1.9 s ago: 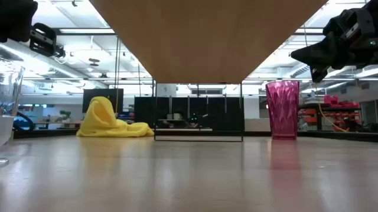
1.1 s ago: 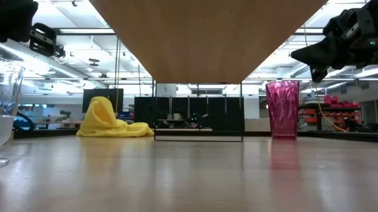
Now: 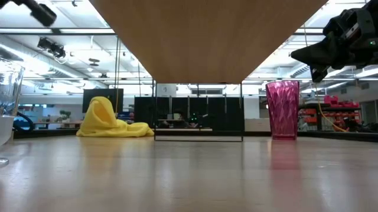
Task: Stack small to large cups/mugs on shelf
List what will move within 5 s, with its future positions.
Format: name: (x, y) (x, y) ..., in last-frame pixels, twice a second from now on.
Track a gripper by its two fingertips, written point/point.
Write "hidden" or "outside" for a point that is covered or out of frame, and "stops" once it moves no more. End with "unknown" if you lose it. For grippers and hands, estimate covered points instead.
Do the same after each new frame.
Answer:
clear glass mug: (7, 111) (7, 111) (7, 111) (7, 111) (7, 111) (7, 111) (7, 111) (7, 111) (8, 111) (22, 114) (59, 117)
robot's left gripper: outside outside outside outside outside outside (13, 66)/outside outside outside (31, 103)/(31, 103) (75, 108)/(74, 108)

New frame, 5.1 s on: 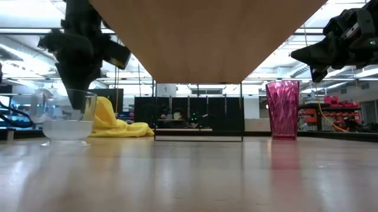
clear glass mug: (67, 117) (78, 114) (76, 118) stops
robot's left gripper: (76, 109)/(76, 109) (80, 109)/(80, 109) (79, 109)/(79, 109) (79, 109)/(79, 109) (79, 109)/(79, 109) (79, 109)/(79, 109) (79, 109)/(79, 108) (80, 99)/(82, 97) (92, 63)/(95, 57) (98, 55)/(102, 49) (97, 56)/(102, 50)
robot's right gripper: (293, 53)/(292, 54) (293, 54)/(292, 54) (293, 54)/(292, 54) (293, 54)/(292, 54) (293, 54)/(292, 55) (293, 54)/(292, 54) (299, 15)/(299, 16) outside outside outside (350, 25)/(350, 26)

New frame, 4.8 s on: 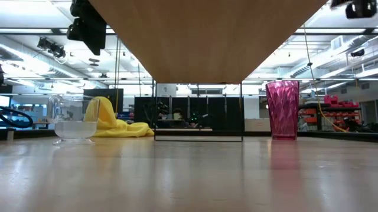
robot's left gripper: (97, 56)/(101, 49) (99, 57)/(103, 52) (100, 58)/(104, 53) (100, 58)/(104, 53) (100, 58)/(104, 53) (101, 58)/(104, 53) (101, 58)/(104, 54) (101, 58)/(104, 54) (101, 58)/(104, 54) (101, 60)/(104, 57) (102, 61)/(105, 57)
robot's right gripper: (338, 9)/(338, 10) (339, 32)/(340, 33) (315, 44)/(315, 44) (289, 70)/(290, 71) (286, 78)/(291, 79) (285, 85)/(289, 86) (284, 90)/(288, 91) (287, 87)/(288, 87) (295, 2)/(295, 2) outside outside

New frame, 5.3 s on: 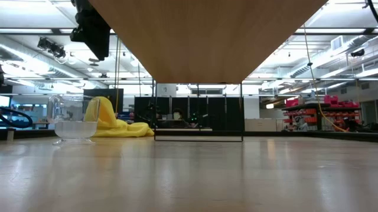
robot's left gripper: (102, 61)/(106, 57) (104, 60)/(107, 57) (108, 59)/(112, 56) (109, 59)/(113, 56) (109, 59)/(113, 56) (109, 59)/(113, 56) (120, 47)/(123, 41) outside outside outside outside

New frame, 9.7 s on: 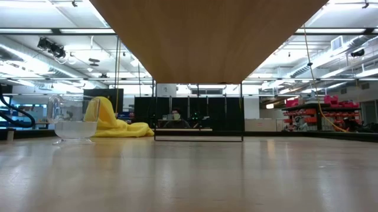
teal cup: hidden hidden hidden hidden hidden (371, 77) (353, 38) hidden hidden hidden hidden
robot's left gripper: outside outside outside outside outside outside outside (105, 1)/outside (107, 1)/outside (110, 3)/(110, 0) (128, 19)/(129, 17)
robot's right gripper: outside outside outside outside outside outside outside outside/(307, 0) outside (247, 1)/(247, 1) outside

